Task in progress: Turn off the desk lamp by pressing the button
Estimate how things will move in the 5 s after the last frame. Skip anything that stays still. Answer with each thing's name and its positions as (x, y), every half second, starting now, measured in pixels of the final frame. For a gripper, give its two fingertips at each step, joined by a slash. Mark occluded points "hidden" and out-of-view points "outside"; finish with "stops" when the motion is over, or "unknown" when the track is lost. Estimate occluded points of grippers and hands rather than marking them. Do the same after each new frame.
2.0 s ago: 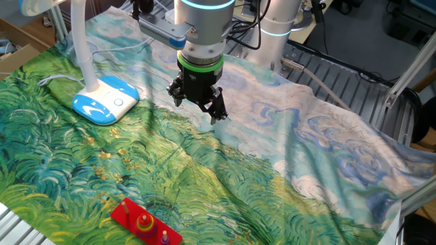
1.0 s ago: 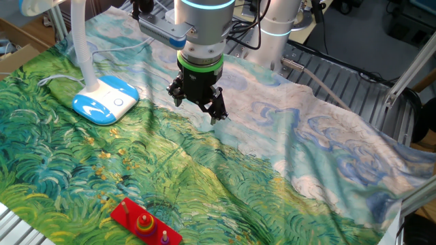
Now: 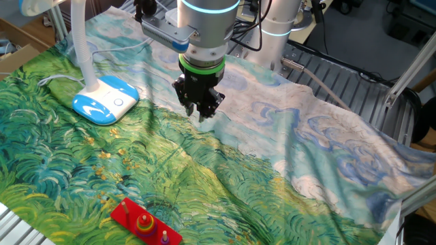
gripper: (202, 121)/(191, 115) (196, 118)/(196, 118) (196, 118)/(196, 118) (199, 119)/(195, 117) (203, 122)/(186, 111) (198, 123)/(167, 105) (192, 126)/(161, 108) stops

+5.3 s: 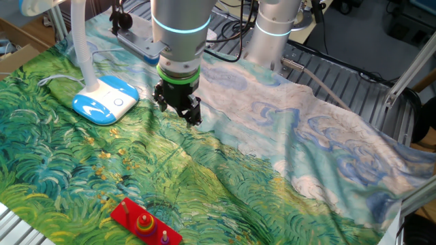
gripper: (188, 127)/(165, 111) (188, 128)/(164, 112) (179, 135)/(151, 115) (161, 133)/(132, 114) (147, 129)/(118, 111) (147, 129)/(118, 111) (145, 128)/(121, 114) stops

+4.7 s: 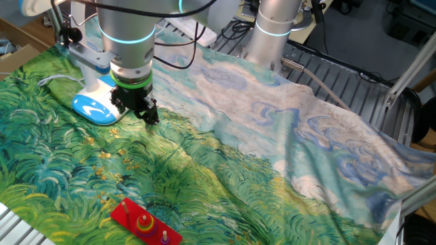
gripper: (147, 127)/(123, 114) (139, 128)/(116, 114) (131, 129)/(109, 115) (144, 126)/(123, 112) (147, 123)/(127, 108) (149, 120)/(129, 105) (147, 121)/(127, 107) stops

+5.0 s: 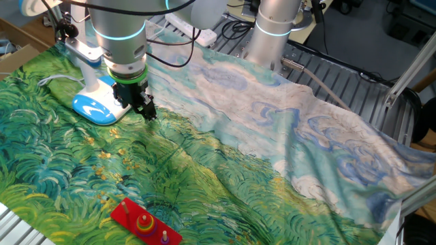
gripper: (147, 122)/(127, 108) (144, 121)/(129, 111) (145, 120)/(131, 110) (145, 120)/(130, 111) (145, 120)/(129, 111) (146, 120)/(129, 111) (145, 121)/(129, 111) (142, 116)/(127, 104) (135, 112)/(119, 101) (133, 111)/(117, 100) (136, 113)/(121, 102)

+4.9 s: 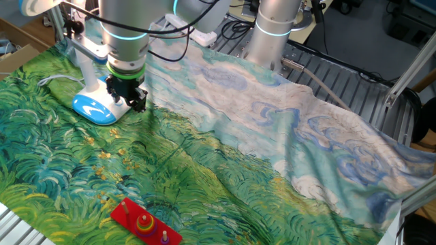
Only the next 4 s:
gripper: (135, 113)/(120, 103) (134, 113)/(119, 102) (135, 114)/(116, 101) (138, 115)/(118, 103) (146, 114)/(126, 100) (144, 115)/(124, 100) (143, 116)/(128, 105) (143, 120)/(131, 110) (140, 119)/(134, 112)

